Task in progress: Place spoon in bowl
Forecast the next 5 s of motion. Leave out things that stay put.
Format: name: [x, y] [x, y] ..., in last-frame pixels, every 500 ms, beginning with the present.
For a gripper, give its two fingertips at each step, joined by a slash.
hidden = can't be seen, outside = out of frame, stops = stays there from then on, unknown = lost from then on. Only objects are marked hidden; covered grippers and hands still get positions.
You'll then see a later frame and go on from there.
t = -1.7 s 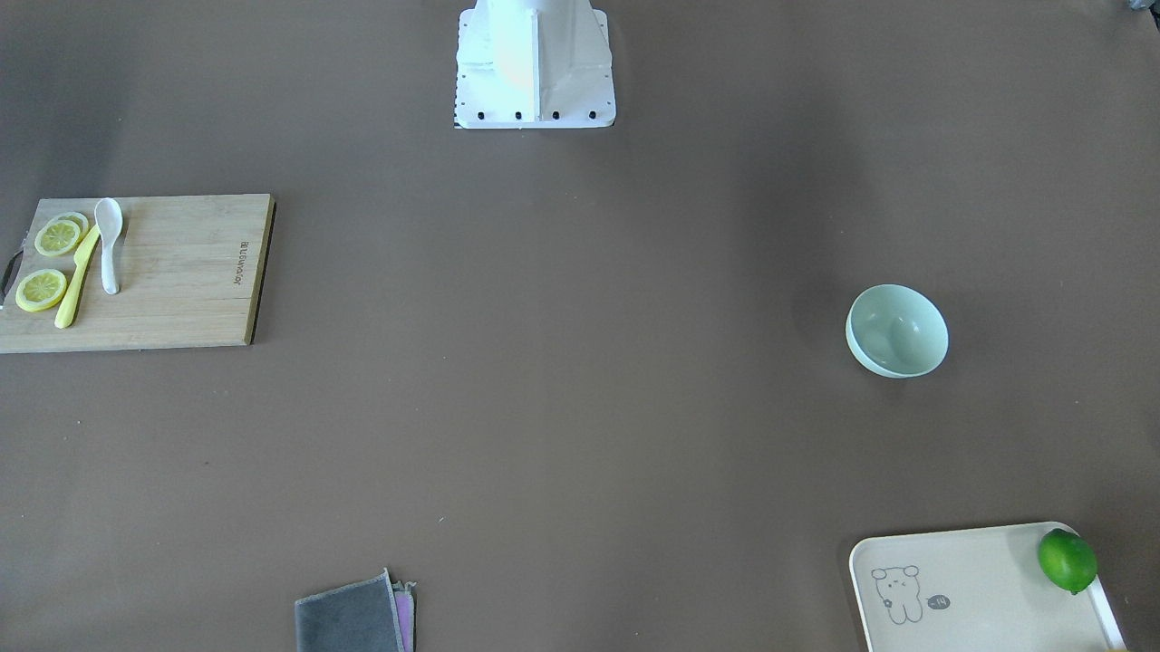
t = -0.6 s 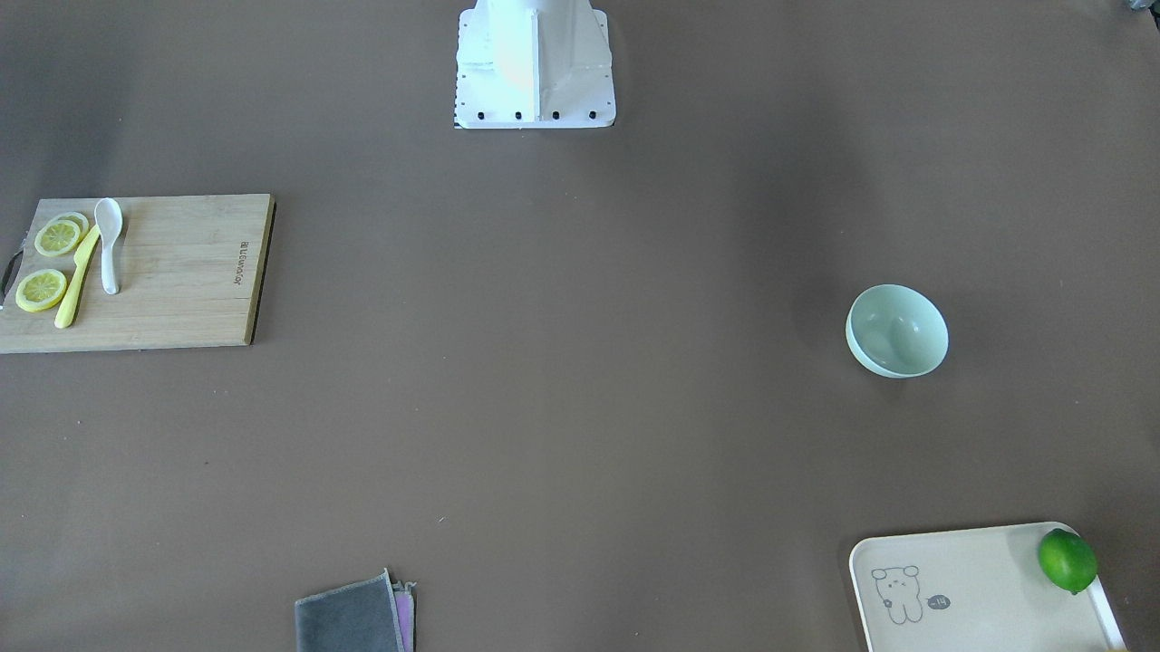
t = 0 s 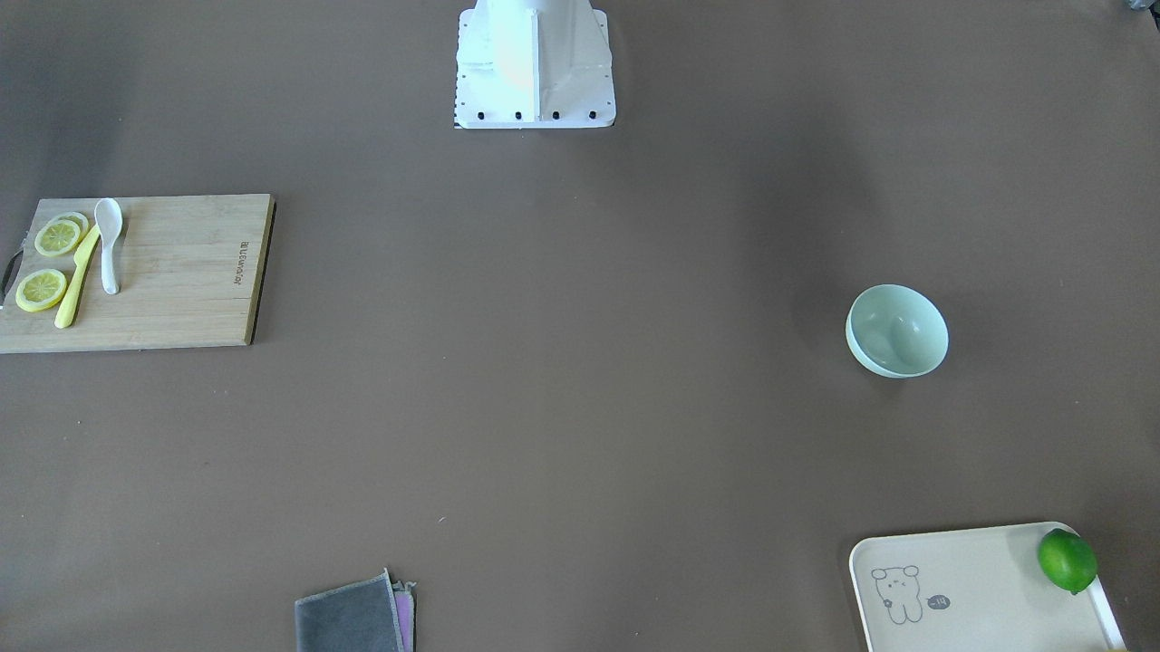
pale green bowl: [897, 331] [897, 331] [897, 331] [897, 331] [897, 331] [892, 332] [872, 333] [786, 326] [659, 313] [548, 303] [550, 304]
robot's left gripper: outside outside outside/[1151, 250] [1075, 301]/[1015, 283] [998, 329]/[941, 316] [969, 347]/[922, 336] [918, 342]/[915, 342] [823, 356]/[821, 355] [635, 322]/[632, 322] [593, 310]/[590, 310] [623, 307]/[583, 304]
robot's right gripper: outside outside outside outside outside [8, 247]/outside [11, 245]/outside [13, 245]/outside [13, 245]/outside [17, 245]/outside [31, 253]/outside

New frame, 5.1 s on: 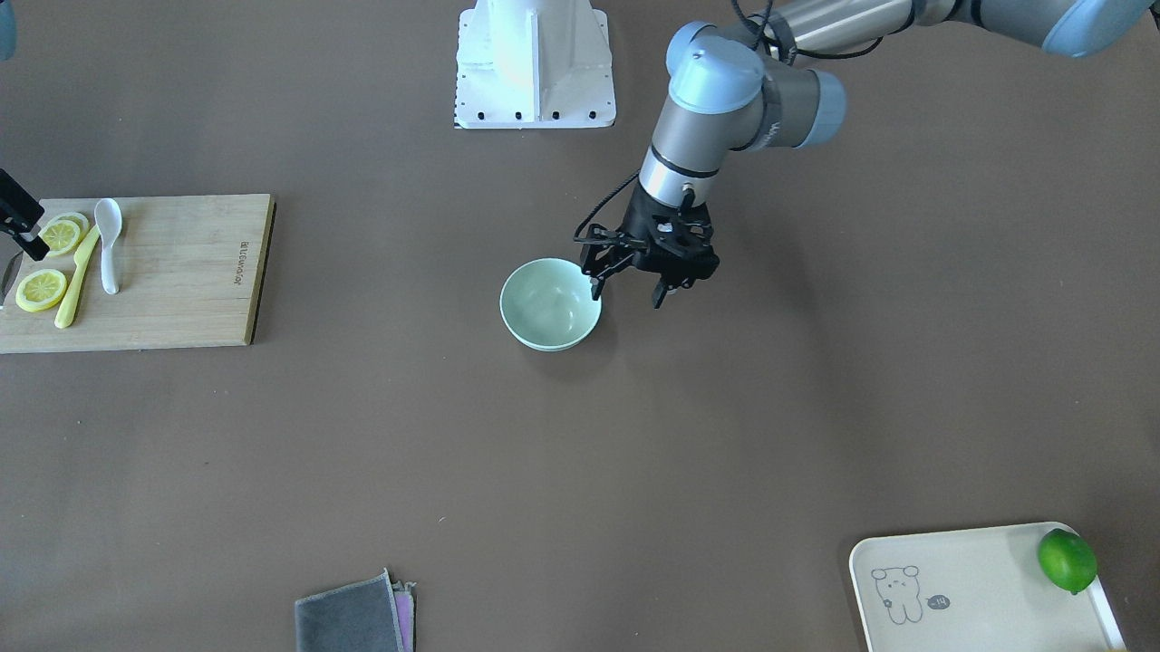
white spoon: [109, 241] [109, 241] [109, 241] [109, 241] [109, 241] [109, 241] [108, 241] [106, 242] [145, 248] [224, 257] [302, 267]
robot's left gripper: [654, 305]/[603, 298] [884, 305]/[817, 284] [956, 304]/[887, 282] stops
robot's right gripper: [43, 257]/outside [129, 265]/[59, 268] [134, 252]/[62, 262] [116, 264]/[70, 273] [114, 259]/[76, 266] [122, 257]/[89, 262] [122, 256]/[92, 261] [119, 257]/[98, 261] [123, 257]/[111, 260] [165, 269]/[154, 270] [300, 284]/[290, 281]

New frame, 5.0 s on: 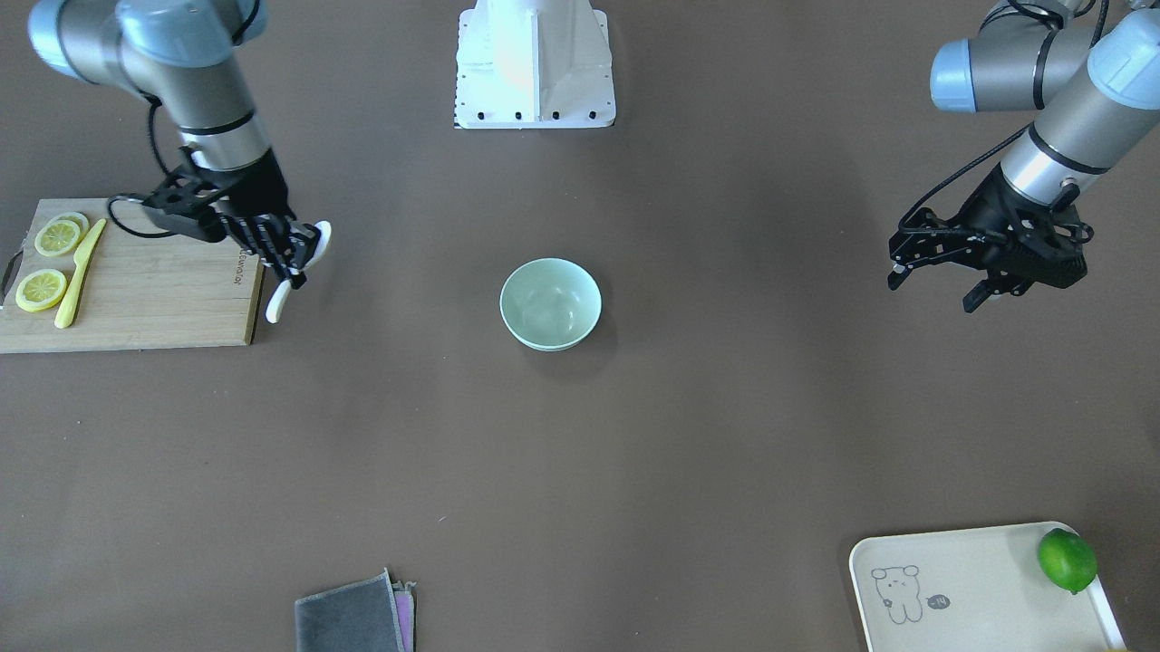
white spoon: [301, 266] [377, 285] [454, 303] [531, 321] stops
robot's left gripper: [963, 306]/[894, 285] [964, 307]/[894, 287] [963, 308]/[894, 288] [963, 309]/[894, 288] [964, 308]/[895, 288] [1063, 303]/[987, 281] outside outside outside outside outside
robot's right gripper: [298, 284]/[287, 281] [448, 275]/[439, 270] [539, 302]/[530, 296] [546, 310]/[526, 294] [550, 306]/[506, 282] [413, 285]/[343, 266] [202, 268]/[113, 267] outside outside outside outside

